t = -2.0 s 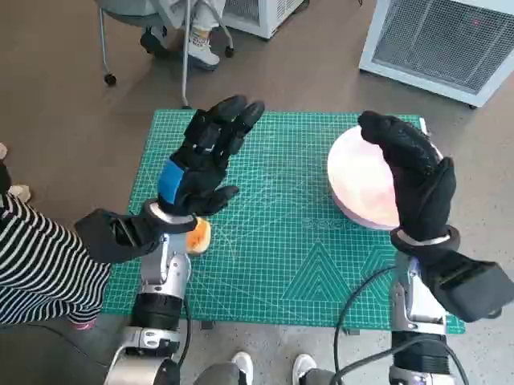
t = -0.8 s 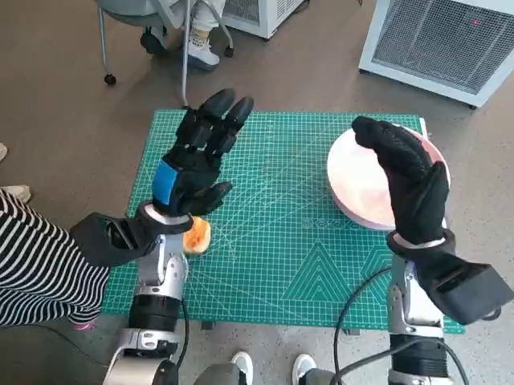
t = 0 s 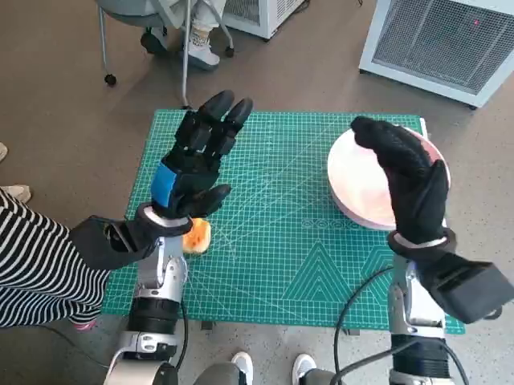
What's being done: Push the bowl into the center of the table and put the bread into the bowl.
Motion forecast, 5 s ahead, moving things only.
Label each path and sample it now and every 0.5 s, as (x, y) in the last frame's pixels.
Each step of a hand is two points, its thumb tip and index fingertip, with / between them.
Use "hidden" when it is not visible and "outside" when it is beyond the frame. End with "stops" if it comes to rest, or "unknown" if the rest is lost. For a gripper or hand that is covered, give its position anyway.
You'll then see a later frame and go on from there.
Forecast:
pink bowl: (387, 176) (387, 176) (387, 176) (387, 176) (387, 176) (385, 176) (369, 177) (344, 177) (321, 179) (304, 182) (299, 183)
hand on the left: (228, 188)/(230, 94) (225, 187)/(225, 93) (228, 188)/(229, 95) (229, 187)/(230, 96) (225, 189)/(227, 97) (221, 191)/(224, 99) (216, 191)/(218, 100) stops
hand on the right: (439, 162)/(356, 123) (511, 154)/(434, 115) (512, 148)/(506, 108) (512, 148)/(511, 117) (512, 146)/(505, 129) (511, 146)/(484, 135) (494, 147)/(454, 139) (462, 142)/(422, 135) (438, 135)/(399, 128) (422, 133)/(380, 125) (422, 129)/(372, 115)

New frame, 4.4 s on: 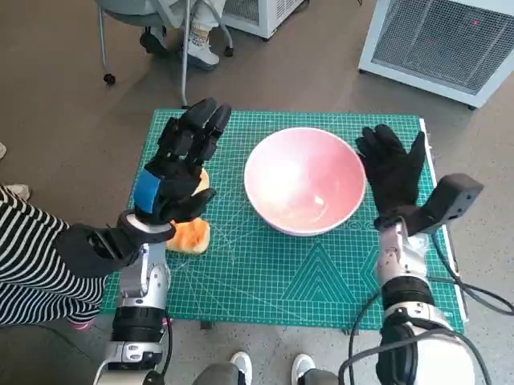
pink bowl: (305, 181) (300, 183) (295, 184) stops
hand on the left: (214, 192)/(214, 101) (214, 191)/(215, 100) (215, 189)/(215, 99) (218, 184)/(218, 91) (222, 180)/(227, 86) (213, 174)/(220, 81) (189, 161)/(191, 74) (186, 171)/(196, 96) (170, 200)/(194, 139) (156, 240)/(191, 187) (154, 250)/(192, 201)
hand on the right: (422, 134)/(381, 128) (422, 130)/(374, 117) (422, 125)/(366, 107) (422, 134)/(356, 104) (427, 144)/(353, 111) (432, 152)/(353, 115) (433, 155)/(355, 118) (428, 157)/(350, 120) (430, 158)/(351, 120) stops

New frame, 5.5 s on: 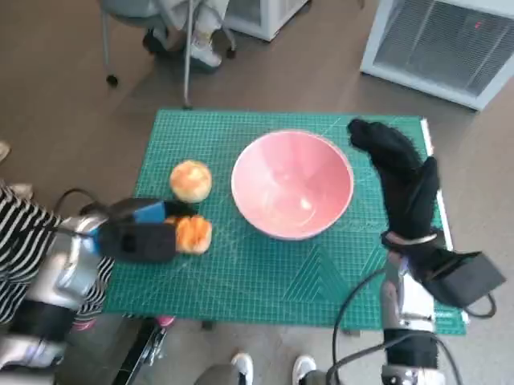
long ridged bread: (177, 233) (182, 223) (182, 223) (179, 223) (175, 223) (238, 185) (292, 170) (303, 191) (289, 185) (297, 181) (311, 181)
hand on the left: (165, 256)/(197, 212) (178, 247)/(202, 197) (178, 247)/(201, 199) (173, 246)/(201, 202) (167, 245)/(202, 205) (218, 203)/(263, 162) (267, 190)/(315, 147) (282, 208)/(328, 164) (278, 203)/(324, 147) (245, 183)/(285, 119) (205, 162)/(238, 90)
hand on the right: (431, 159)/(353, 124) (432, 161)/(353, 126) (434, 165)/(355, 128) (434, 164)/(355, 128) (433, 163)/(355, 128) (436, 162)/(357, 127) (441, 166)/(361, 130) (450, 171)/(370, 133) (453, 172)/(374, 134) stops

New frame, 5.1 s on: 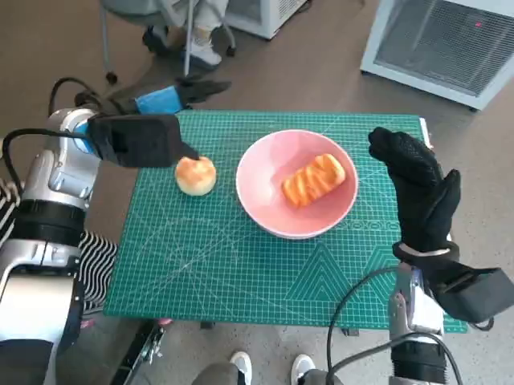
round bread bun: (195, 174) (195, 174) (195, 174) (195, 174) (191, 178) (189, 179) (186, 179) (185, 178) (183, 177) (184, 186) (184, 188)
hand on the left: (198, 157)/(229, 84) (183, 175)/(205, 115) (185, 193)/(201, 140) (189, 199)/(207, 147) (186, 193)/(212, 153) (187, 196)/(209, 163) (185, 194)/(205, 159) (184, 194)/(205, 158) (183, 194)/(204, 155) (182, 201)/(201, 159) (183, 202)/(203, 160)
hand on the right: (455, 172)/(375, 133) (456, 172)/(377, 132) (456, 173)/(377, 133) (461, 172)/(381, 132) (465, 175)/(384, 133) stops

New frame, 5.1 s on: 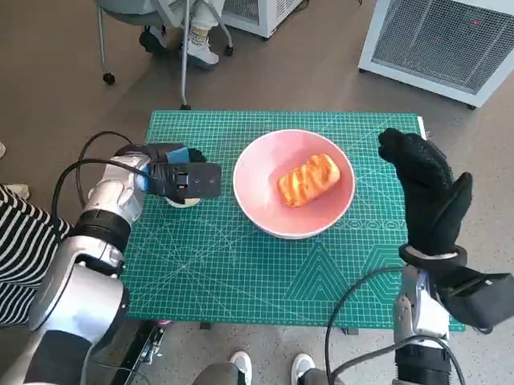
round bread bun: (184, 188) (183, 189) (188, 180) (203, 154) (218, 129) (243, 130) (271, 162) (272, 194) (267, 199) stops
hand on the left: (184, 202)/(204, 160) (184, 200)/(204, 161) (190, 189)/(210, 154) (204, 167)/(225, 133) (217, 144)/(240, 112) (240, 148)/(266, 117) (259, 175)/(300, 135) (263, 182)/(310, 120) (262, 160)/(297, 75) (247, 147)/(263, 33) (229, 167)/(238, 33)
hand on the right: (467, 175)/(386, 133) (467, 176)/(387, 134) (467, 176)/(387, 135) (467, 176)/(386, 135) (466, 176)/(385, 135) (466, 178)/(385, 137) (469, 181)/(388, 139) (475, 181)/(392, 136) (484, 172)/(396, 125) (493, 150)/(399, 98) (493, 128)/(394, 76)

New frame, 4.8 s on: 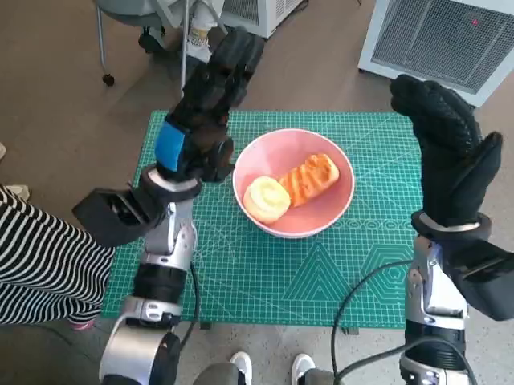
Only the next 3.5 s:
hand on the left: (231, 166)/(243, 31) (225, 168)/(232, 36) (218, 169)/(221, 41) (211, 169)/(210, 39) (207, 166)/(201, 34) (209, 158)/(198, 31) (220, 139)/(198, 33) (228, 137)/(198, 34)
hand on the right: (496, 135)/(398, 81) (488, 118)/(390, 69) (480, 101)/(382, 56) (471, 93)/(375, 52) (469, 90)/(373, 51) (470, 89)/(373, 49) (464, 91)/(368, 52) (461, 91)/(368, 54)

